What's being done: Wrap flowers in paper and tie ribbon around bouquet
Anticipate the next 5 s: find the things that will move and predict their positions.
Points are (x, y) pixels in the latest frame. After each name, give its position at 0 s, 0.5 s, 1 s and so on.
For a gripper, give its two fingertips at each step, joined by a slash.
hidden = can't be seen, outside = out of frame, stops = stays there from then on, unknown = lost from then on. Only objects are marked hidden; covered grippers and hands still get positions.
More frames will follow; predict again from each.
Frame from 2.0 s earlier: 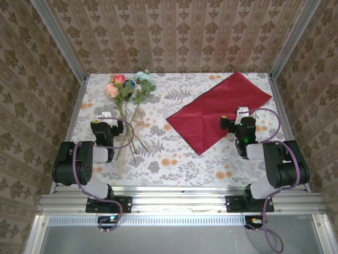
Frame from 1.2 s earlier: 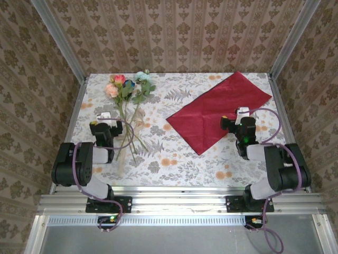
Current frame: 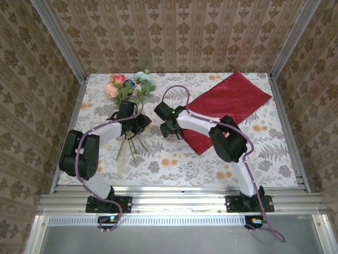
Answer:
red and brown wrapping paper: (218, 112) (219, 111) (221, 110) (221, 110) (220, 110) (220, 111) (217, 117) (216, 119) stops
robot's left gripper: (148, 124)/(150, 122) (146, 124)/(147, 122) (148, 124)/(149, 122) (155, 121)/(156, 119) (155, 120)/(156, 119) (154, 120)/(155, 118) (161, 120)/(163, 117) (166, 123)/(167, 121) (166, 125)/(167, 123) (166, 126)/(166, 125) (164, 126)/(164, 125)
robot's right gripper: (168, 131)/(180, 127) (175, 127)/(179, 125) (177, 123)/(178, 123) (179, 118)/(192, 116) (179, 121)/(186, 120) (182, 123)/(182, 123) (178, 130)/(179, 130) (176, 131)/(176, 131) stops

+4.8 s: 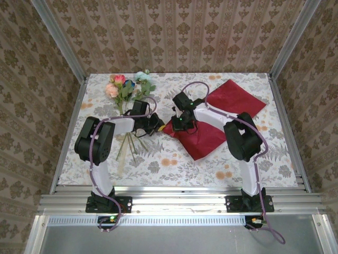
red and brown wrapping paper: (213, 119) (215, 122) (215, 122) (214, 122) (213, 121) (214, 122) (214, 121) (215, 122) (206, 115) (199, 110) (200, 113)
robot's left gripper: (164, 126)/(165, 126) (164, 126)/(164, 125) (163, 131)/(163, 131) (159, 129)/(159, 128) (160, 129)/(160, 129) (160, 131)/(163, 127) (164, 131)/(164, 130) (180, 131)/(180, 131) (170, 127)/(171, 127) (164, 123)/(164, 122) (185, 120)/(187, 118)
robot's right gripper: (175, 130)/(176, 130) (178, 133)/(178, 133) (171, 139)/(179, 137) (177, 136)/(177, 136) (177, 136)/(177, 136) (177, 133)/(177, 133) (179, 128)/(179, 128) (183, 129)/(183, 129) (209, 136)/(209, 136) (230, 156)/(230, 156) (217, 130)/(225, 136)

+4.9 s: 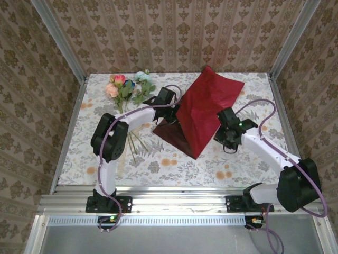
red and brown wrapping paper: (199, 113) (203, 116) (206, 117) (206, 117) (207, 117) (203, 116) (203, 114) (203, 115) (202, 117) (205, 117) (206, 123)
robot's left gripper: (185, 119)/(187, 117) (194, 120)/(196, 119) (196, 117)/(198, 115) (198, 116)/(200, 114) (198, 117)/(200, 115) (193, 129)/(193, 128) (170, 121)/(170, 121) (175, 121)/(176, 120) (175, 129)/(177, 127) (170, 123)/(171, 121) (162, 118)/(166, 115)
robot's right gripper: (219, 138)/(225, 142) (202, 106)/(213, 114) (202, 110)/(215, 115) (193, 116)/(204, 119) (204, 115)/(204, 115) (222, 117)/(222, 117) (247, 147)/(247, 147) (247, 130)/(256, 136) (216, 135)/(221, 137) (214, 144)/(219, 147) (202, 151)/(208, 154)

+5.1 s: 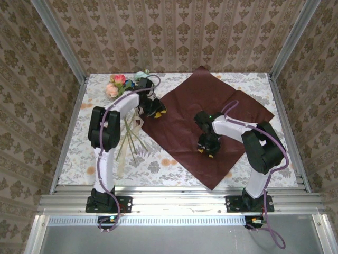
pink rose: (124, 103) (124, 103) (124, 103) (124, 103) (126, 104) (126, 104) (125, 104) (123, 105) (122, 105) (122, 106) (118, 94)
robot's left gripper: (161, 115)/(165, 112) (128, 110)/(131, 108) (120, 114)/(124, 112) (118, 112)/(121, 110) (121, 115)/(124, 113) (121, 102)/(124, 101) (125, 110)/(128, 109) (122, 110)/(126, 109) (120, 110)/(124, 109) (121, 112)/(123, 112) (120, 111)/(121, 111)
robot's right gripper: (203, 151)/(210, 155) (199, 133)/(205, 135) (195, 138)/(201, 140) (194, 138)/(200, 141) stops

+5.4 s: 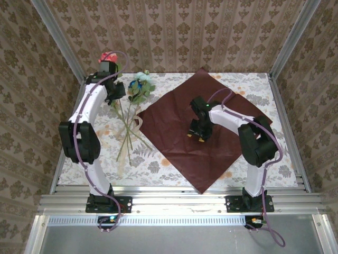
pink rose: (116, 85) (182, 80) (196, 90) (196, 97) stops
dark blue rose: (132, 108) (132, 108) (132, 108) (132, 108) (132, 108) (141, 105) (164, 98) (187, 90) (205, 96) (207, 101) (207, 102)
robot's left gripper: (119, 95)/(119, 95) (183, 92)/(183, 91) (197, 98)/(201, 97) (146, 79)/(150, 77) (125, 109)/(130, 108) (129, 110)/(134, 109) (128, 110)/(129, 110) (166, 85)/(166, 85) (205, 97)/(206, 96) (184, 85)/(189, 83) (132, 101)/(136, 100)
robot's right gripper: (191, 135)/(200, 139) (220, 123)/(228, 129) (222, 129)/(230, 135) (218, 127)/(228, 133) (196, 128)/(205, 131) (192, 129)/(202, 132) (192, 129)/(202, 131) (215, 116)/(224, 121) (222, 118)/(231, 124) (220, 122)/(229, 128) (194, 121)/(205, 123)

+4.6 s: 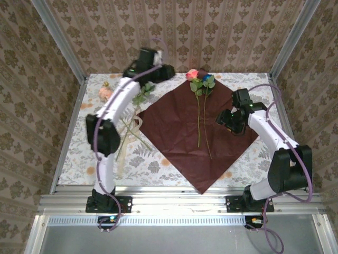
pale blue flower: (138, 100) (138, 100) (138, 100) (138, 100) (131, 91) (147, 80) (192, 83) (213, 92) (213, 95) stops
robot's left gripper: (170, 76)/(175, 74) (132, 105)/(137, 104) (134, 103)/(140, 103) (136, 105)/(140, 105) (132, 99)/(132, 99) (132, 86)/(132, 86) (211, 86)/(211, 85) (205, 100)/(212, 96) (134, 84)/(139, 81) (118, 115)/(122, 113) (116, 117)/(121, 114)
robot's right gripper: (218, 122)/(228, 128) (192, 121)/(203, 123) (193, 122)/(203, 124) (193, 123)/(204, 124) (193, 123)/(204, 124) (194, 121)/(205, 122) (224, 119)/(234, 125) (223, 122)/(233, 128) (211, 121)/(221, 126) (200, 120)/(211, 123) (201, 119)/(212, 122)

